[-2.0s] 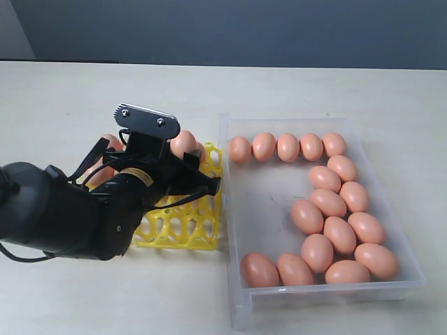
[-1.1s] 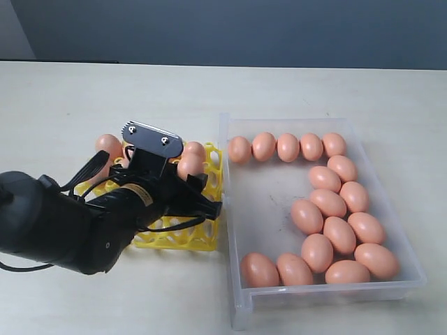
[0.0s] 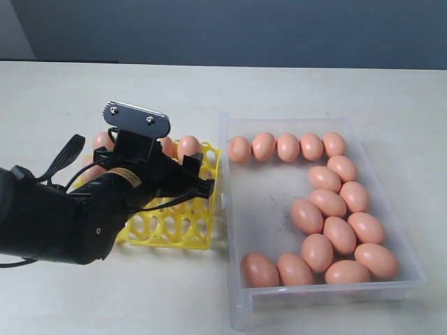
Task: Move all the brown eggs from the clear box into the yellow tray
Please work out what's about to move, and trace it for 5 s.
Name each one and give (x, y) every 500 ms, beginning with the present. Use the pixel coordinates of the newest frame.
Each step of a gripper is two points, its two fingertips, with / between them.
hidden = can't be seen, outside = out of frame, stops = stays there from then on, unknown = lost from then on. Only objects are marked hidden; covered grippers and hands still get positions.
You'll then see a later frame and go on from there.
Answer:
brown egg: (307, 216) (307, 216) (307, 216) (307, 216) (307, 216) (308, 220) (308, 218) (279, 182) (205, 117) (134, 109) (80, 143)
robot's left gripper: (164, 148)/(204, 160) (220, 155)/(254, 179) (249, 142)/(285, 166) (298, 199)/(333, 221) (289, 203)/(325, 219) (291, 214)/(328, 229) (301, 215)/(330, 226) (292, 158)/(322, 174) (224, 93)/(255, 113) (136, 102)/(168, 118) (58, 151)/(95, 161)

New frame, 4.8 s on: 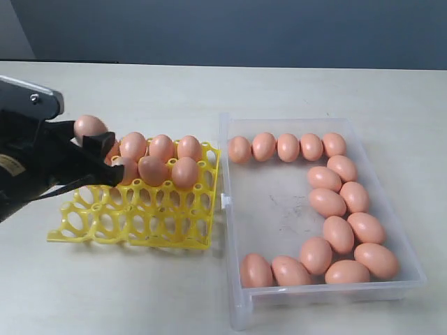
brown egg: (91, 131) (65, 163) (72, 178) hidden (85, 193) stops
robot's left gripper: (81, 128)/(117, 139) (53, 159)/(91, 170) (59, 174)/(95, 184) (67, 168)/(106, 179) (132, 157)/(164, 171) (235, 103)/(258, 115) (299, 134)/(323, 151) (248, 55)/(269, 73) (194, 129)/(213, 145) (306, 177)/(313, 213) (334, 187)/(329, 226)

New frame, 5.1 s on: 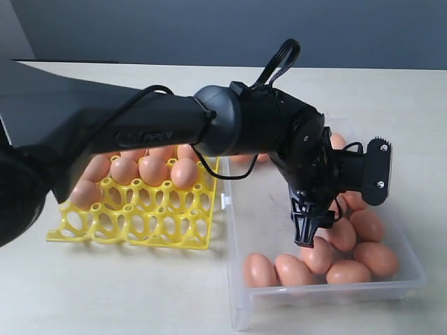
brown egg: (329, 204) (334, 207) (334, 207) (335, 209) (351, 137) (270, 61) (175, 101) (128, 150) (120, 172) (118, 184) hidden
robot's left gripper: (333, 188)/(327, 226) (332, 190)/(327, 225) (333, 190)/(327, 225) (335, 196)/(329, 227) (339, 131)/(353, 161) (263, 38)/(295, 59) (152, 110)/(186, 122) (108, 163)/(142, 168) (108, 179)/(141, 182) (100, 188)/(134, 191) (94, 192)/(140, 194)

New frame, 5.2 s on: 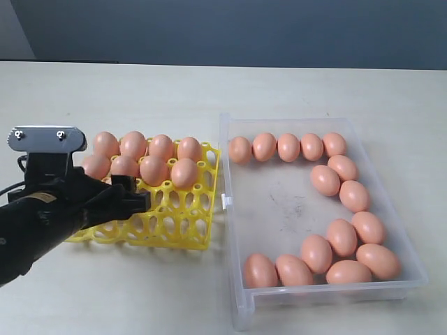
brown egg: (325, 180) (325, 180) (325, 180) (325, 180) (325, 180) (324, 176) (318, 154) (274, 143) (171, 149) (141, 173) (148, 186)
robot's left gripper: (92, 184)/(138, 185) (239, 128)/(276, 156) (309, 156)/(349, 169) (309, 177)/(348, 178) (309, 170)/(348, 171) (306, 181)/(344, 182) (310, 180)/(340, 181) (296, 99)/(330, 106) (126, 138)/(161, 150) (132, 172)/(164, 184) (136, 186)/(168, 199)

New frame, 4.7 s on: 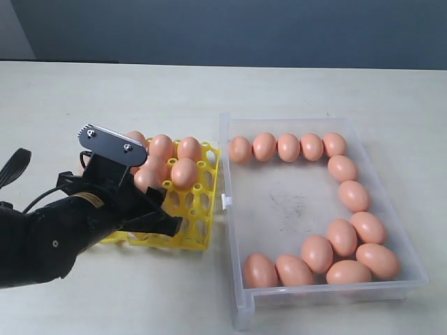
brown egg: (147, 183) (148, 188) hidden hidden (144, 195) stops
robot's left gripper: (135, 183)/(167, 196) (132, 185)/(173, 202) (127, 165)/(173, 183) (226, 130)/(268, 158) (320, 202)/(364, 216) (337, 230)/(381, 249) (323, 221)/(363, 242) (336, 234)/(366, 254) (352, 208)/(353, 209) (333, 213)/(368, 236) (324, 231)/(355, 256)

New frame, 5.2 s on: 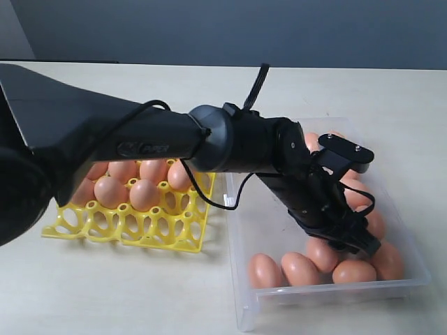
brown egg: (346, 239) (345, 238) (343, 235) (331, 206) (322, 178) hidden hidden hidden hidden hidden (175, 202)
robot's left gripper: (331, 226)/(363, 250) (338, 222)/(367, 241) (336, 225)/(363, 243) (343, 193)/(370, 213) (290, 129)/(315, 148) (218, 115)/(245, 132) (181, 159)/(206, 174) (170, 184)/(195, 200) (173, 181)/(197, 198) (170, 180)/(199, 201) (182, 157)/(212, 177)

